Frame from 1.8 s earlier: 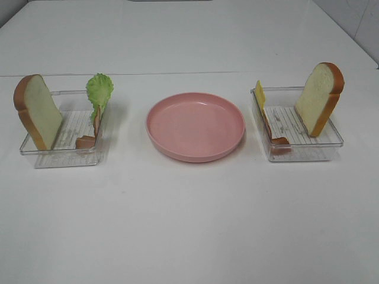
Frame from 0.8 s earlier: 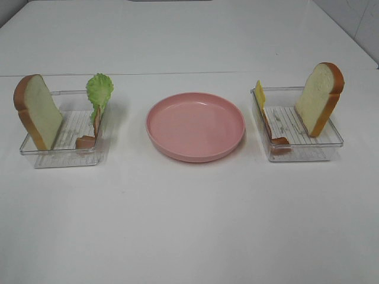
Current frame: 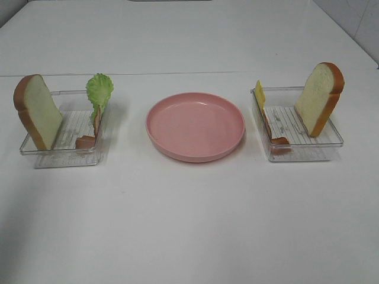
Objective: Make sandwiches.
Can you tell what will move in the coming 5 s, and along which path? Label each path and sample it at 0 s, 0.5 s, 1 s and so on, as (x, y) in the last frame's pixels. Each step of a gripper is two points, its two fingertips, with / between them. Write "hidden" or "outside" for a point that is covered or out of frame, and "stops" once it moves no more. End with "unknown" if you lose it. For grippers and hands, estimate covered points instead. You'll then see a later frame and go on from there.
white bread slice: (38, 112) (38, 112) (38, 112) (38, 112) (38, 112) (38, 112) (36, 106) (31, 90) (40, 23) (134, 52) (195, 84)
left gripper: outside outside outside outside outside (6, 97)/(49, 88) (18, 107)/(50, 99) (24, 82)/(36, 79) (31, 5)/(41, 2) (126, 40)/(135, 36) (187, 75)/(196, 71)

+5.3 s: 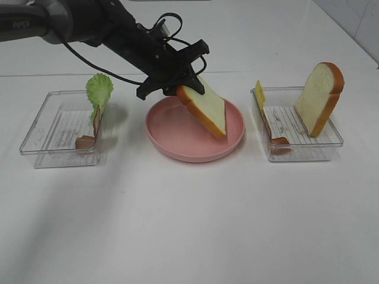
white bread slice: (203, 105) (204, 117) (197, 120) (194, 124) stops
green lettuce leaf: (99, 95) (99, 95) (99, 95) (99, 95) (99, 95) (99, 95) (99, 95) (99, 95) (98, 96) (96, 93) (95, 81)
left gripper: (193, 98)/(203, 93) (189, 111)/(207, 104) (167, 114)/(213, 99) (153, 98)/(203, 95) (138, 63)/(190, 66) (100, 32)/(156, 33) (64, 52)/(119, 51) (76, 86)/(126, 85) (87, 97)/(123, 98) (97, 90)/(108, 92) (95, 73)/(99, 75)

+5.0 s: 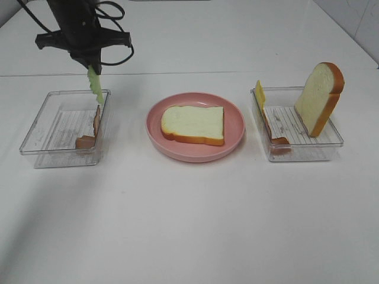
green lettuce leaf: (95, 81) (137, 41) (198, 65) (220, 96) (206, 110) (198, 117) stops
left gripper: (95, 73)/(99, 75) (133, 30)/(138, 30) (193, 54)/(199, 53) (215, 88)/(220, 86) (198, 105)/(202, 103) (176, 110)/(212, 103) (152, 99)/(198, 96) (134, 54)/(185, 54) (115, 33)/(171, 34) (81, 70)/(138, 75) (62, 99)/(120, 106)

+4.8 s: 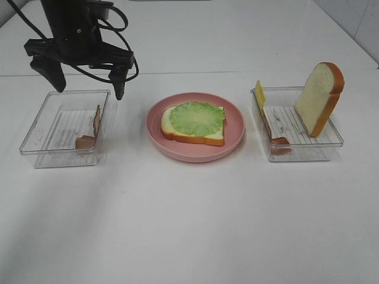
brown bacon strip: (92, 131) (92, 131) (92, 130) (90, 129) (89, 127) (100, 61) (134, 45) (173, 71) (212, 103) (206, 119) (200, 117)
left gripper: (61, 92)/(119, 100) (64, 109)/(121, 114) (70, 118)/(117, 122) (79, 116)/(107, 118) (89, 113)/(97, 114) (94, 45)/(100, 45) (128, 29)/(133, 28) (167, 56)/(172, 54) (206, 89)/(211, 87) (191, 105)/(195, 104) (179, 102)/(191, 102)

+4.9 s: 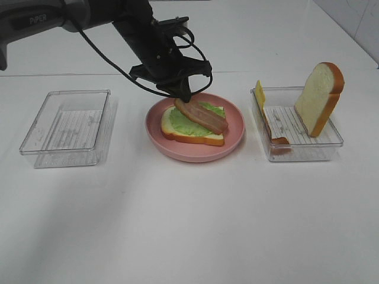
brown bacon strip: (201, 116) (195, 122) stops
left gripper: (184, 102)/(188, 102) (161, 101)/(200, 103) (113, 75)/(159, 79) (65, 49)/(119, 56) (21, 44)/(57, 52) (0, 59)/(0, 67) outside outside outside outside outside

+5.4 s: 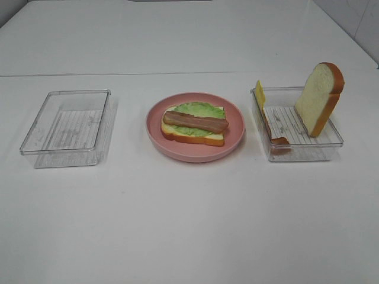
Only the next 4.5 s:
right gripper: outside outside outside outside outside (332, 82)/(378, 72) (293, 90)/(349, 81) (265, 106)/(316, 100) (251, 117)/(298, 113) (248, 130)/(292, 126)

